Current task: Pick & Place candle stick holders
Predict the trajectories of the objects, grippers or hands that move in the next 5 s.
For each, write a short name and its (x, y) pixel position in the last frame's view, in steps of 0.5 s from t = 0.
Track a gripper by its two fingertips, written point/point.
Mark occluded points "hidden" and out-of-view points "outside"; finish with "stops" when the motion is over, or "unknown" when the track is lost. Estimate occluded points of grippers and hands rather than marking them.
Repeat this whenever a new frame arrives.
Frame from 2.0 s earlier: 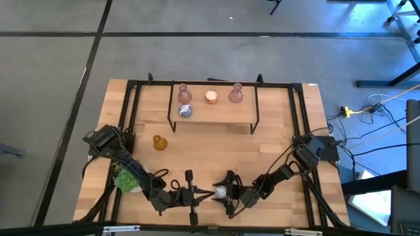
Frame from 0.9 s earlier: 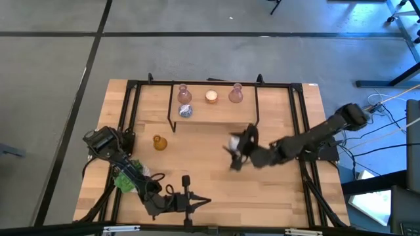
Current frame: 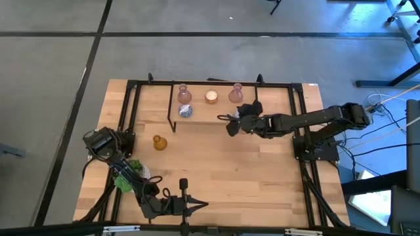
robot's left gripper: (208, 204)/(208, 204) (209, 203)/(209, 203) (209, 202)/(209, 203) (209, 203)/(209, 203) (209, 203)/(209, 203) (209, 203)/(209, 203) (209, 203)/(209, 203) (209, 203)/(209, 203) (206, 206)/(206, 206) (196, 209)/(196, 209) (194, 212)/(194, 212)
robot's right gripper: (228, 114)/(237, 107) (231, 111)/(241, 107) (225, 117)/(235, 110) (222, 116)/(232, 108) (222, 112)/(232, 106) (223, 110)/(233, 103) (223, 110)/(234, 103) (220, 108)/(231, 100) (211, 135)/(218, 122) (234, 152)/(238, 147) (239, 144)/(239, 144)

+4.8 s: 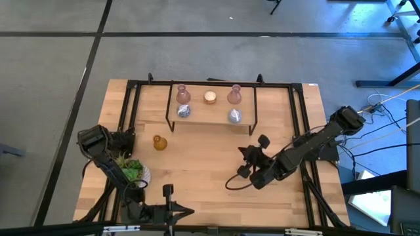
robot's left gripper: (194, 212)/(194, 212) (194, 212)/(194, 212) (192, 213)/(192, 214) (194, 212)/(194, 212) (194, 213)/(194, 213) (193, 214)/(193, 214) (181, 205)/(181, 205) (175, 224)/(175, 224) (182, 185)/(182, 185) (160, 136)/(160, 136) (157, 121)/(157, 121)
robot's right gripper: (239, 148)/(239, 148) (230, 145)/(230, 145) (239, 131)/(239, 131) (235, 126)/(235, 126) (236, 122)/(236, 122) (230, 129)/(230, 129) (225, 179)/(225, 178) (219, 192)/(219, 191) (216, 206)/(216, 206) stops

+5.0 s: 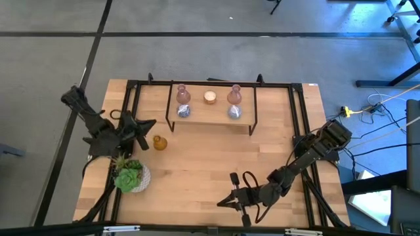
amber glass candle holder: (159, 143) (159, 143) (160, 142) (163, 145) (171, 149) (182, 152) (201, 160) (207, 164) stops
robot's left gripper: (157, 121)/(157, 121) (159, 136)/(159, 136) (156, 134)/(156, 134) (159, 138)/(159, 138) (169, 145)/(169, 145) (184, 149)/(184, 149) (202, 156)/(202, 156) (211, 161)/(211, 162) (183, 182)/(183, 182) (176, 190)/(176, 190) (172, 195)/(172, 195)
robot's right gripper: (217, 205)/(217, 204) (216, 203)/(216, 203) (216, 203)/(216, 202) (216, 203)/(216, 203) (215, 202)/(215, 201) (216, 201)/(216, 200) (218, 194)/(218, 194) (224, 187)/(224, 187) (223, 180)/(223, 180) (212, 174)/(217, 167) (207, 170)/(214, 160)

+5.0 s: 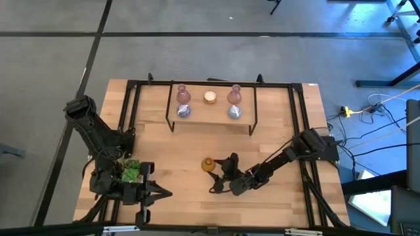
amber glass candle holder: (208, 165) (208, 163) (208, 161) (209, 160) (208, 160) (208, 161) (206, 164) (204, 156) (206, 129) (209, 115) (211, 109)
robot's right gripper: (207, 170)/(214, 160) (205, 163)/(212, 153) (204, 159)/(212, 150) (203, 157)/(211, 148) (204, 156)/(208, 150) (203, 157)/(207, 152) (201, 163)/(203, 158) (200, 156)/(202, 150) (200, 129)/(203, 123) (202, 112)/(205, 107) (205, 106)/(210, 102)

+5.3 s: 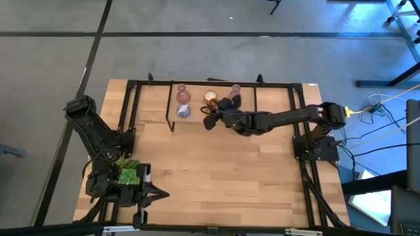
robot's right gripper: (208, 104)/(213, 100) (206, 106)/(211, 102) (206, 105)/(211, 102) (203, 106)/(211, 101) (202, 107)/(210, 101) (205, 107)/(213, 101) (204, 107)/(213, 102) (202, 110)/(213, 103) (204, 110)/(216, 102) stops

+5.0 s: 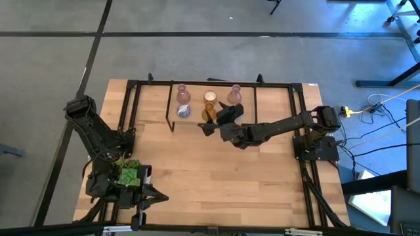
robot's left gripper: (168, 199)/(168, 199) (168, 199)/(168, 199) (168, 199)/(168, 199) (166, 205)/(166, 205) (160, 222)/(160, 222) (165, 218)/(165, 218) (165, 218)/(165, 218) (165, 218)/(165, 218) (165, 218)/(165, 218) (166, 217)/(166, 217) (170, 214)/(170, 214)
robot's right gripper: (206, 110)/(219, 102) (209, 109)/(222, 102) (206, 114)/(219, 106) (196, 148)/(204, 135) (222, 227)/(214, 211) outside/(227, 221) (231, 229)/(231, 228) (233, 235)/(232, 235) (234, 208)/(234, 208) (258, 175)/(258, 175) (258, 167)/(258, 167)

